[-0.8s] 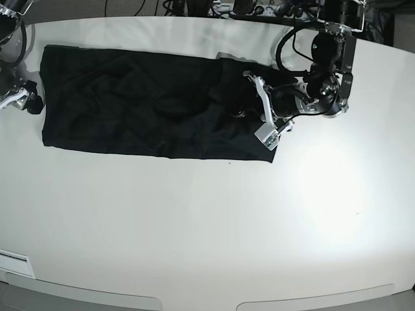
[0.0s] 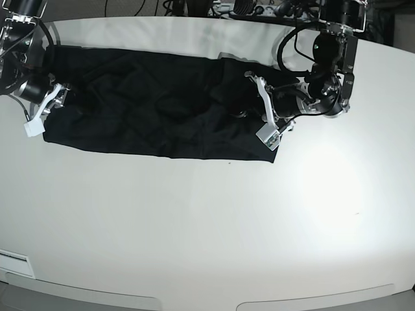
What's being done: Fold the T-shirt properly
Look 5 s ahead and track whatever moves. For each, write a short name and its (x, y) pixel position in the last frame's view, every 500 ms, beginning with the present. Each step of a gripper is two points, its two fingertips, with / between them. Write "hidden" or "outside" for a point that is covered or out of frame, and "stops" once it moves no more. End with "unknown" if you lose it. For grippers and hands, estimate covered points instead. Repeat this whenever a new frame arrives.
black T-shirt: (160, 105) (162, 102) (124, 102) (99, 119) (128, 116) (141, 114) (151, 112) (159, 110) (166, 103) (166, 100) (164, 100)
robot's left gripper: (236, 115)/(236, 114) (231, 115)/(231, 115) (244, 145)/(235, 133) (260, 130)/(250, 120) (259, 119)/(249, 109) (259, 120)/(249, 110) (259, 121)/(249, 111) (259, 122)/(249, 112) (271, 123)/(261, 113) (266, 130)/(266, 130) (181, 78)/(181, 77)
robot's right gripper: (98, 99)/(86, 102) (91, 93)/(89, 94) (51, 114)/(48, 116) (34, 144)/(31, 145) (101, 131)/(98, 133) (124, 123)/(122, 125) (197, 83)/(178, 112) (217, 74)/(202, 108) (219, 112)/(204, 142) (177, 166)/(176, 167) (166, 176)/(165, 177)

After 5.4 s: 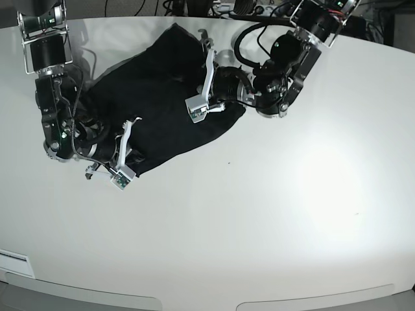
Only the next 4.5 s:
black T-shirt: (163, 101) (169, 111) (176, 121) (180, 127) stops
robot's left gripper: (175, 79)/(175, 78) (203, 155)/(203, 155) (244, 202)/(244, 202) (245, 161)/(245, 161) (224, 185)/(223, 185) (253, 181)/(253, 181) (277, 93)/(276, 93) outside outside outside
robot's right gripper: (150, 158)/(149, 159) (132, 114)/(131, 114) (102, 131)/(101, 131) (132, 83)/(131, 83) (144, 81)/(143, 82) (94, 123)/(93, 124) (52, 72)/(51, 72) outside/(59, 0) outside outside

